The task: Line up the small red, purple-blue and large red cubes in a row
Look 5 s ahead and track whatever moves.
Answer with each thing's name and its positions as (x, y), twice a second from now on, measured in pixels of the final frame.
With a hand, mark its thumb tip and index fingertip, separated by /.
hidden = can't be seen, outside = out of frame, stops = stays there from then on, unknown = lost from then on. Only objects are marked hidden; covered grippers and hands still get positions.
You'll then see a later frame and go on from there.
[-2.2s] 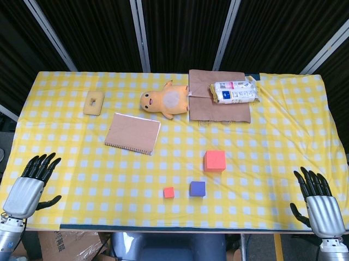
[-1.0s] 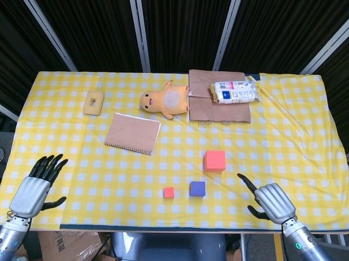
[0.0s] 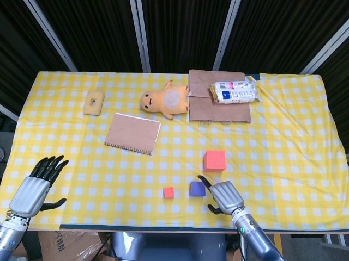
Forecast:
purple-blue cube: (197, 189) (197, 192) (193, 190) (186, 178) (183, 168) (185, 163) (187, 162) (188, 162) stops
right robot hand: (208, 206)/(198, 176) (202, 203)/(195, 182) (196, 198)/(192, 182) (189, 185)/(185, 169) (185, 175)/(181, 159) (188, 170)/(185, 154) (190, 170)/(184, 152) (188, 173)/(181, 147) (185, 179)/(175, 158) (183, 183)/(174, 161) (189, 183)/(181, 161)

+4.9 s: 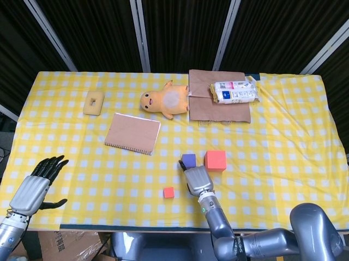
small red cube: (169, 192) (169, 192) (169, 192) (169, 192) (169, 192) (169, 192) (169, 192) (170, 197) (171, 197) (179, 174) (185, 163)
purple-blue cube: (189, 161) (196, 160) (203, 159) stops
right robot hand: (188, 184)/(180, 161) (193, 182)/(187, 159) (200, 182)/(194, 159) (194, 187)/(187, 163) (183, 197)/(172, 170) (174, 206)/(164, 182) (174, 204)/(167, 183) (173, 204)/(167, 191) (172, 202)/(168, 191) (179, 180)/(177, 168) (185, 168)/(184, 157)

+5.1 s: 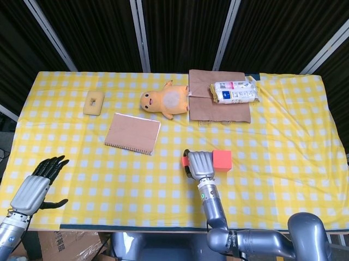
right robot hand: (186, 166)/(185, 156) (187, 166)/(186, 155) (186, 166)/(184, 152) (184, 171)/(181, 152) (179, 184)/(174, 163) (181, 183)/(177, 161) (186, 180)/(184, 158) (181, 181)/(177, 157) (188, 169)/(185, 148) (189, 167)/(188, 152) (190, 167)/(189, 152)

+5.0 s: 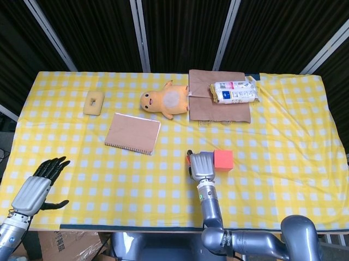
small red cube: (192, 160) (193, 161) (193, 160) (193, 160) (193, 160) (194, 160) (197, 160) (201, 159) stops
purple-blue cube: (206, 159) (206, 160) (206, 159) (206, 159) (206, 159) (206, 159) (209, 160) (212, 159) stops
large red cube: (222, 161) (223, 161) (222, 161) (222, 161) (222, 161) (223, 161) (225, 162) (229, 162) stops
right robot hand: (190, 167)/(189, 152) (187, 171)/(185, 152) (187, 175)/(184, 151) (188, 177)/(184, 153) (186, 182)/(181, 159) (189, 183)/(185, 161) (194, 181)/(191, 159) (197, 180)/(195, 157) (195, 178)/(192, 154) (193, 175)/(188, 150) (250, 192)/(246, 162)

